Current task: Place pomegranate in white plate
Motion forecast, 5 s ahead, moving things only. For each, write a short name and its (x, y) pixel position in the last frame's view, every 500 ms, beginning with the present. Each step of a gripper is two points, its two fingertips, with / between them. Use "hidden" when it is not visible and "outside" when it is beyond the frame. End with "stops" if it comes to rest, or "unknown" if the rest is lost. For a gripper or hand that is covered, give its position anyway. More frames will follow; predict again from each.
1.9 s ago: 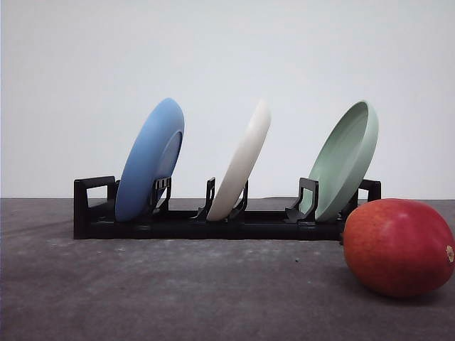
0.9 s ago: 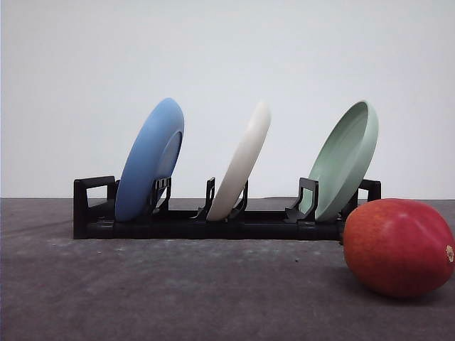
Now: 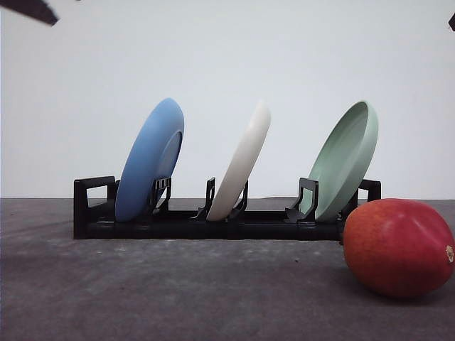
white plate: (240, 161) (240, 161) (240, 161) (240, 161) (232, 158) (227, 102) (190, 93) (168, 134) (177, 220) (176, 262) (174, 276)
robot's left gripper: (71, 14)/outside (195, 45)/(215, 33) (244, 122)/(269, 121) (263, 141)/(277, 141) (263, 137)/(264, 137) (249, 66)/(250, 66) (228, 47)/(228, 46) (212, 117)/(212, 117) (204, 241)/(205, 248) (189, 244)/(192, 292) (140, 114)/(168, 92)
robot's right gripper: (450, 19)/outside (444, 6)/outside stops

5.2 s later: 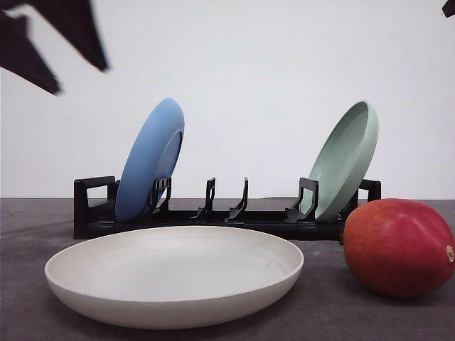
red pomegranate: (399, 247) (399, 247) (399, 247) (401, 238) (406, 216) (319, 171) (209, 213) (187, 230) (187, 239) stops
robot's left gripper: (79, 92)/(108, 75) outside/(20, 59) outside/(14, 73) outside/(14, 73) outside/(14, 73) outside/(14, 73) outside/(14, 73) outside/(15, 71) stops
robot's right gripper: (443, 4)/outside (442, 57)/outside (364, 155)/(420, 177) (341, 242)/(405, 243) (369, 259)/(419, 258) (264, 172)/(306, 180) (146, 226)/(196, 229) (139, 241)/(194, 244) (125, 215)/(191, 223) (213, 103)/(257, 132) (362, 133)/(407, 157)

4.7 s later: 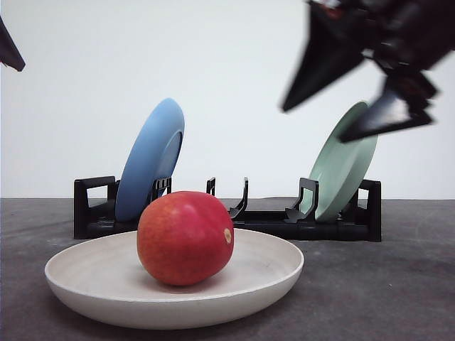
robot's left gripper: outside/(18, 67) outside/(13, 74) outside outside outside outside outside stops
robot's right gripper: (276, 104)/(317, 132) (395, 140)/(445, 161) (431, 154)/(432, 155) (431, 154)/(432, 155) (431, 154)/(432, 155) (431, 154)/(432, 155) (431, 154)/(432, 155) (425, 142)/(426, 142) outside outside outside

